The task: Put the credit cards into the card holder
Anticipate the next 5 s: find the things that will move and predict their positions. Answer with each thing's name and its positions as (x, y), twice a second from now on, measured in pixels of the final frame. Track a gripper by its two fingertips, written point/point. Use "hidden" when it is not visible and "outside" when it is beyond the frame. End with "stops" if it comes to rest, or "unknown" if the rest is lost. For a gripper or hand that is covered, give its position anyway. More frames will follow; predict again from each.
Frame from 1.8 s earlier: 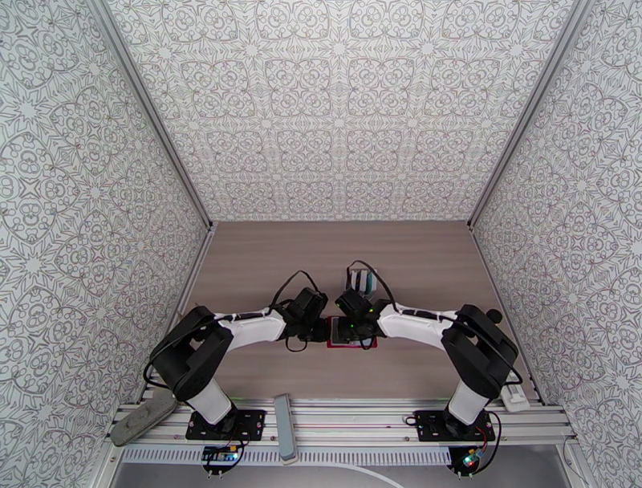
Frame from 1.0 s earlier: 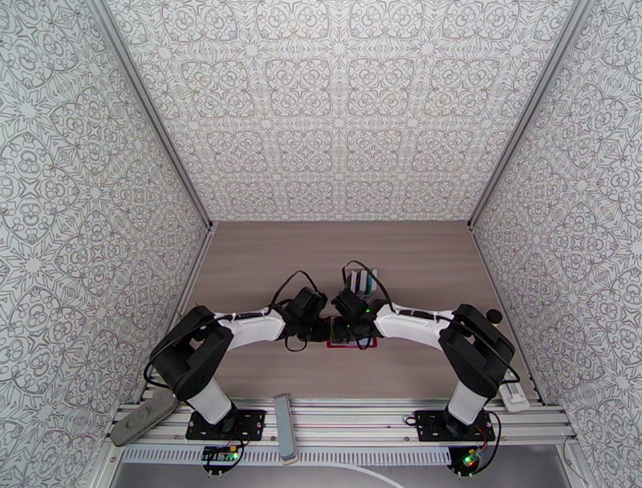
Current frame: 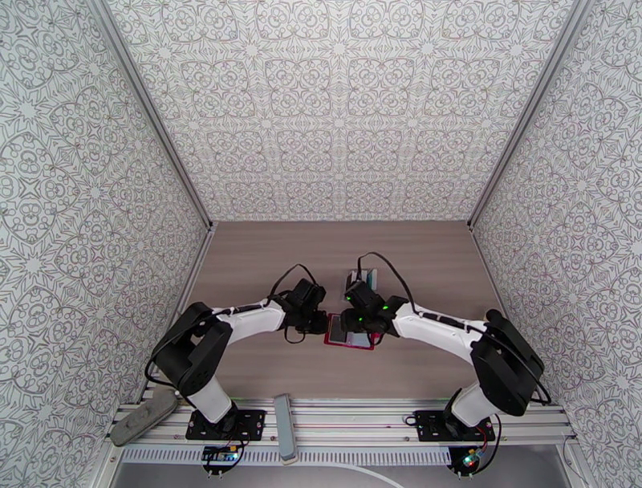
left gripper: (327, 330)/(328, 319) (331, 333)/(332, 322) (333, 337)/(334, 326) (333, 339)/(334, 328) (334, 340)/(335, 328) (336, 340)/(337, 329) stops

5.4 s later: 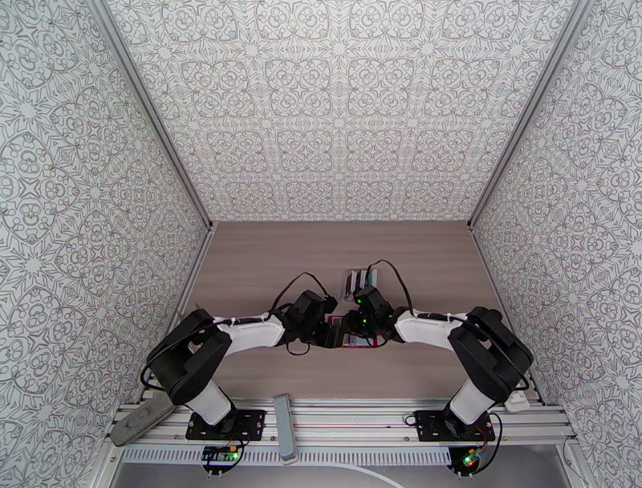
left gripper: (340, 344)/(343, 329) (344, 345)/(347, 331) (346, 344)/(348, 330) (343, 341)/(345, 328) (339, 337)/(341, 324) (335, 333)/(337, 321) (330, 329)/(331, 317) (325, 325)/(326, 315) (328, 320)/(329, 311) (334, 319)/(335, 310) (338, 320)/(339, 312)
right gripper: (342, 328)/(343, 320) (343, 327)/(344, 319) (344, 324)/(345, 316) (347, 323)/(348, 315) (346, 325)/(347, 317) (342, 326)/(343, 318) (336, 327)/(337, 319) (329, 325)/(330, 317) (329, 322)/(330, 314) (336, 323)/(337, 315) (341, 330)/(342, 322)

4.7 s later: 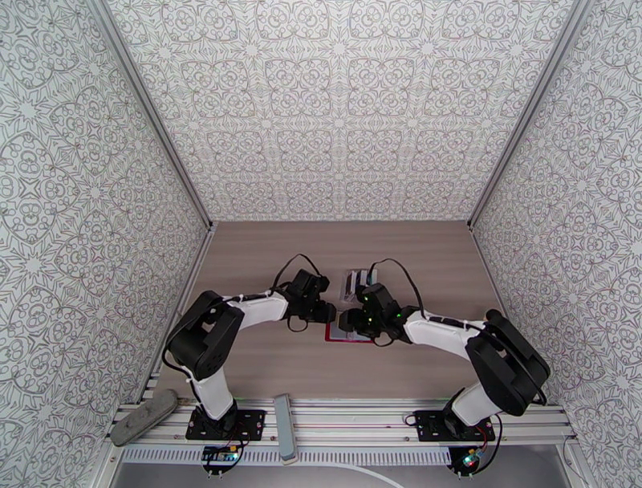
left gripper: (336, 319)/(337, 311) (339, 320)/(340, 312) (338, 318)/(339, 310) (342, 301)/(343, 293) (346, 291)/(347, 282) stops
right gripper: (338, 325)/(339, 317) (343, 332)/(344, 324) (345, 323)/(346, 315) (353, 304)/(354, 295) (361, 288)/(363, 281) (366, 284)/(371, 281) (362, 286)/(370, 285) stops

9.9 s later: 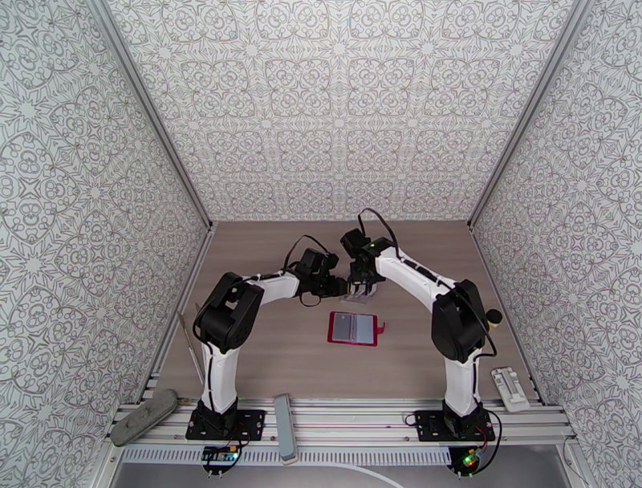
right gripper: (356, 282)/(367, 282) (363, 273)/(374, 274) (371, 287)/(382, 288) (373, 300)/(384, 301) (368, 297)/(379, 298) (362, 286)/(373, 287) (361, 283)/(372, 284) (361, 285)/(372, 286) (362, 287)/(373, 287) (364, 285)/(374, 285) (367, 282)/(375, 283)

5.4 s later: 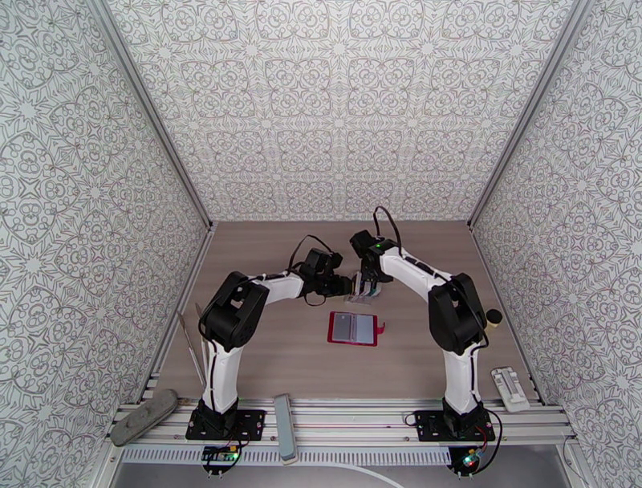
teal credit card: (376, 285) (376, 285) (376, 284) (376, 283) (373, 280) (370, 277) (369, 285) (370, 299) (370, 313) (369, 324) (364, 329)
left gripper: (353, 291)/(354, 282) (353, 291)/(354, 282) (353, 291)/(354, 282) (354, 291)/(355, 282) (354, 291)/(355, 282) (354, 291)/(355, 282) (350, 293)/(351, 284) (344, 296)/(345, 286) (337, 298)/(338, 289) (340, 322)/(341, 313) (340, 327)/(341, 318)
right gripper: (368, 282)/(376, 283) (372, 280)/(377, 281) (374, 279)/(377, 279) (374, 277)/(377, 277) (370, 276)/(373, 276) (367, 275)/(370, 275) (368, 281)/(370, 280) (370, 293)/(372, 291) (373, 305)/(374, 301) (374, 318)/(375, 314) (369, 322)/(370, 318)

